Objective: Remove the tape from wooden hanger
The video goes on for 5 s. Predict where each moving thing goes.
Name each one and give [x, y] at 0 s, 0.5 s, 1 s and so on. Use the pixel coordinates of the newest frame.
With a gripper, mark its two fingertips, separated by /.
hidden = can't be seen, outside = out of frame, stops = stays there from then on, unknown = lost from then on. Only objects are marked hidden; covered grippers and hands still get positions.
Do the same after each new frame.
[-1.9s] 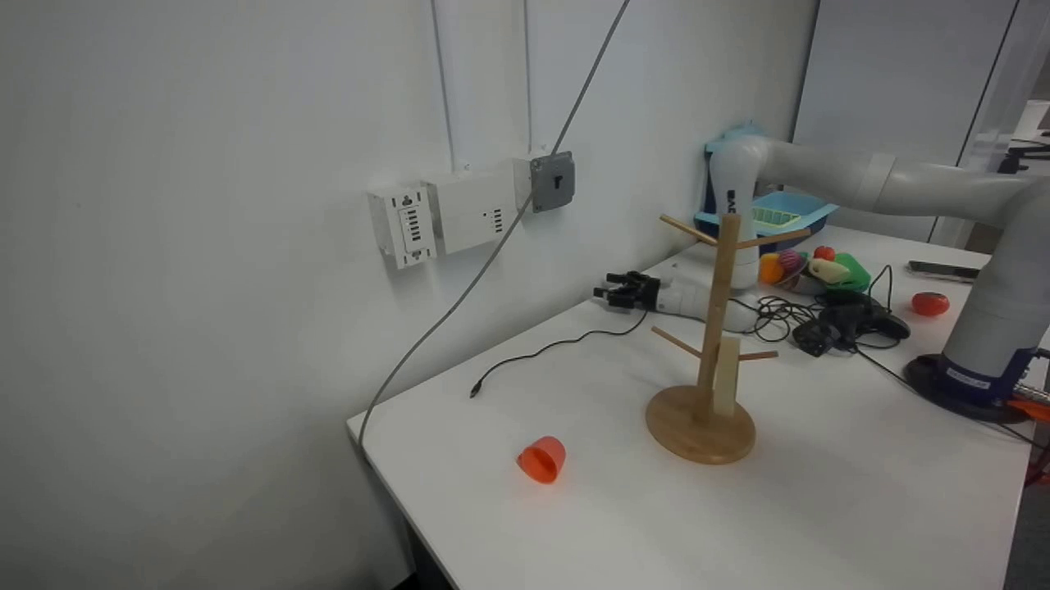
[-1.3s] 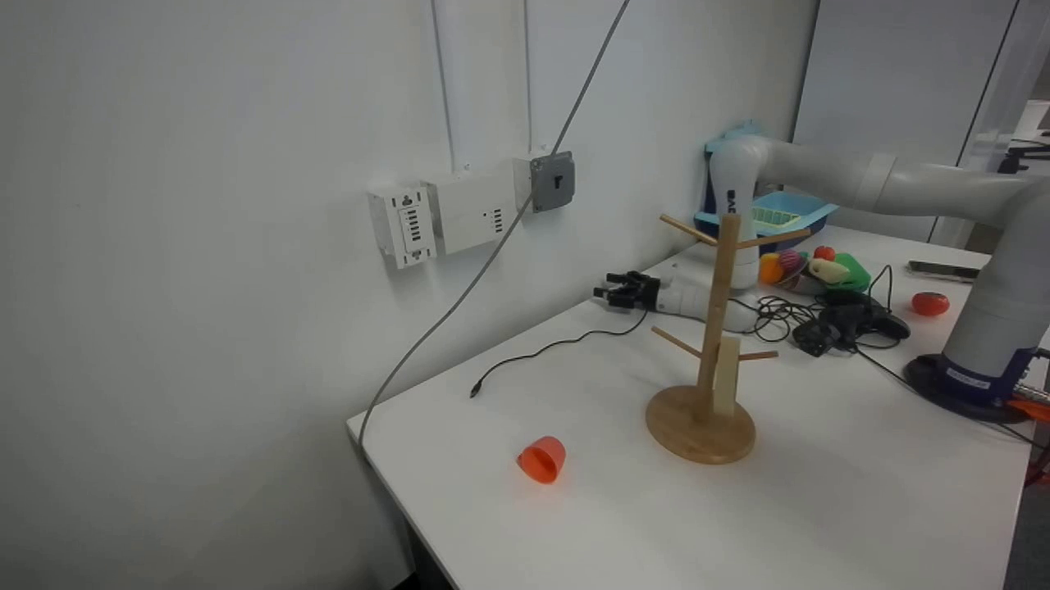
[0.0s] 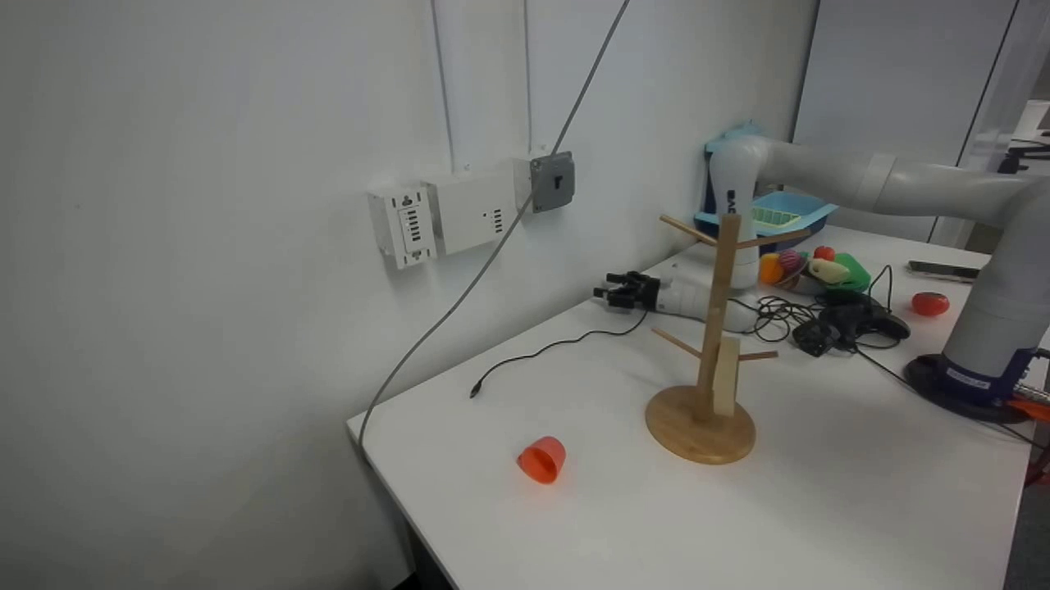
gripper: outside outside outside outside outside outside outside outside outside/[1044, 359] stops

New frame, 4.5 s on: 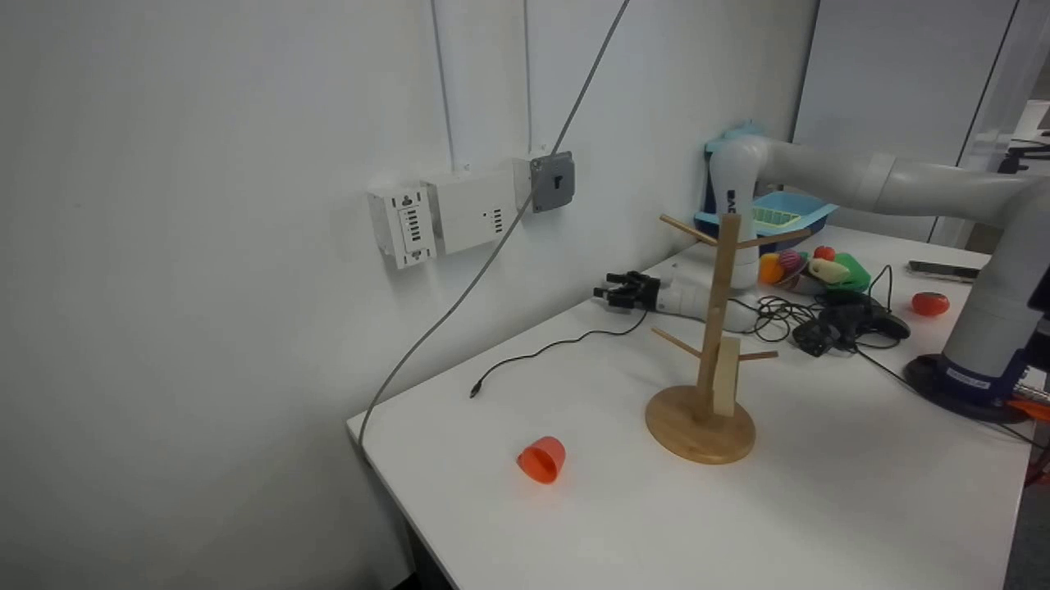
gripper: outside/[1042, 360] outside/[1040, 358] outside/[1034, 334] [1048, 297]/[988, 327] [1020, 293]/[965, 322] [1014, 292]/[956, 320] [1003, 288]/[941, 313] [1003, 290]/[941, 315] [1005, 291]/[938, 315] [934, 318]/[863, 344] [897, 335]/[825, 360]

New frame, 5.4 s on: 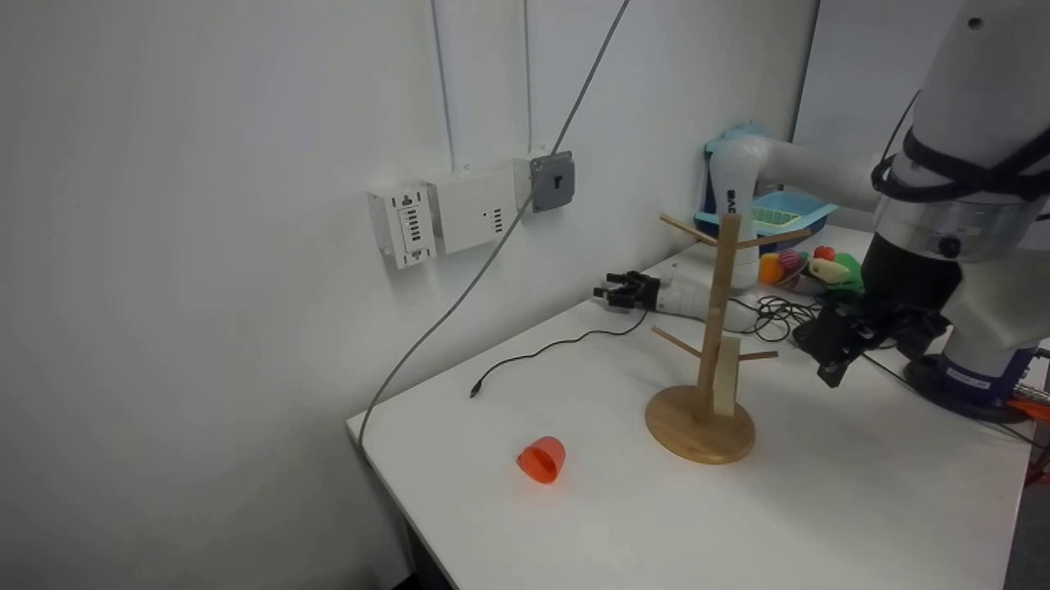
gripper: [904, 353]/[830, 376] [910, 358]/[837, 383] [896, 373]/[819, 390] [874, 372]/[799, 386] [859, 369]/[787, 382] [842, 393]/[770, 406] [758, 443]/[687, 454] [725, 460]/[655, 471] [728, 453]/[658, 462] [752, 417]/[684, 421] [753, 416]/[686, 421]

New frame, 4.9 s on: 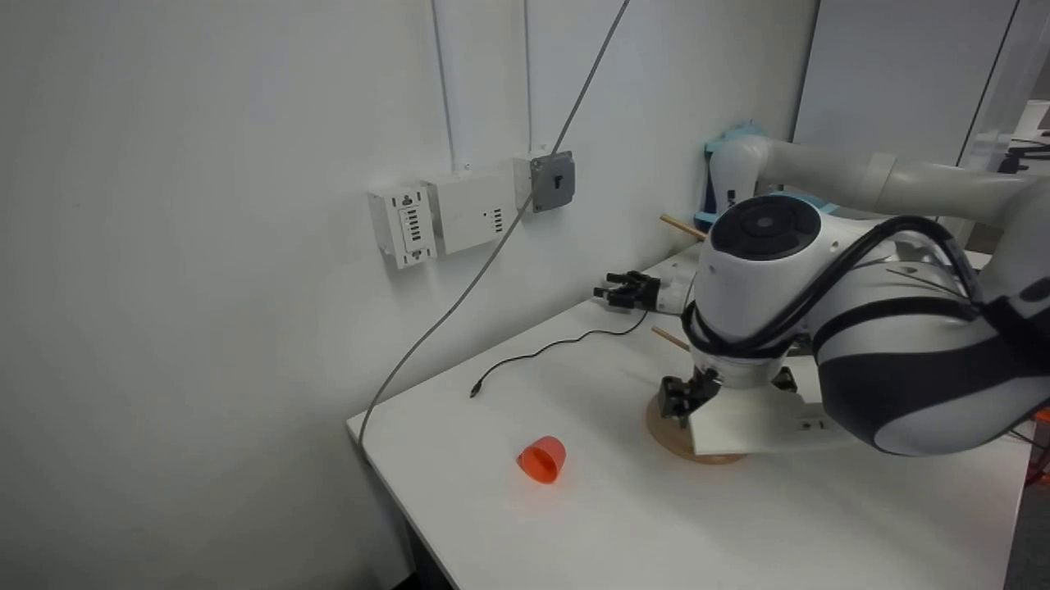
gripper: [753, 416]/[685, 420] [753, 416]/[685, 422] [760, 413]/[692, 419] [770, 410]/[701, 416] [765, 419]/[697, 425] [773, 404]/[706, 409] [761, 399]/[695, 403] [762, 394]/[696, 398] [764, 389]/[702, 393] [745, 391]/[720, 393] [742, 390]/[721, 392]

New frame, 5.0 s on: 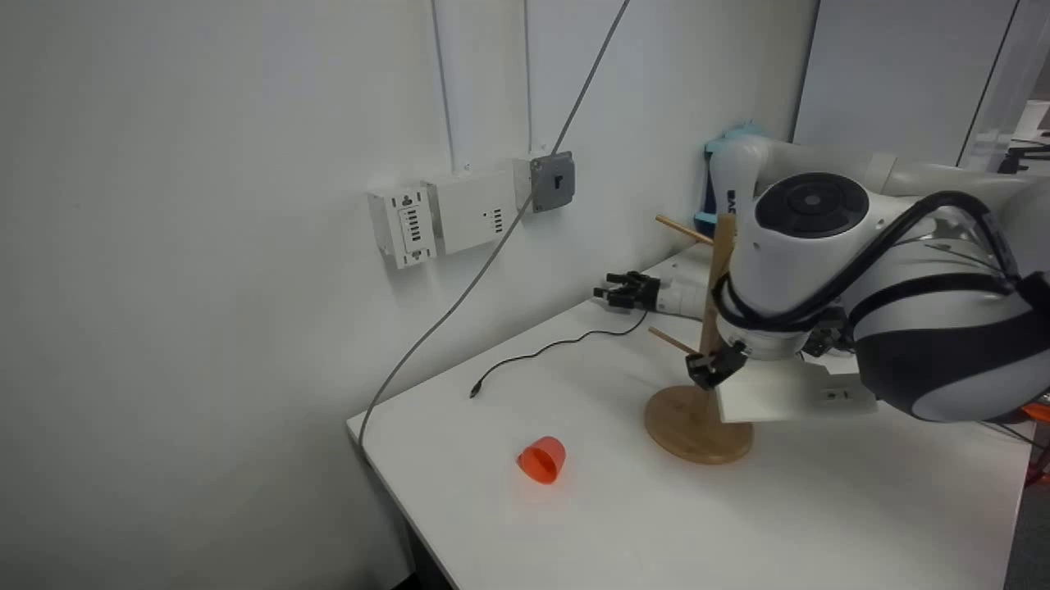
beige tape roll: hidden hidden hidden [725, 371] [730, 373] [732, 375] [739, 392] stops
gripper: [742, 390]/[721, 392] [736, 387]/[715, 388] [741, 380]/[719, 381] [746, 385]/[724, 387] [751, 391]/[729, 393] [754, 395]/[732, 397] [760, 415]/[737, 418] [761, 416]/[738, 418] [761, 414]/[739, 416] [758, 407]/[736, 410] [751, 415]/[730, 418]

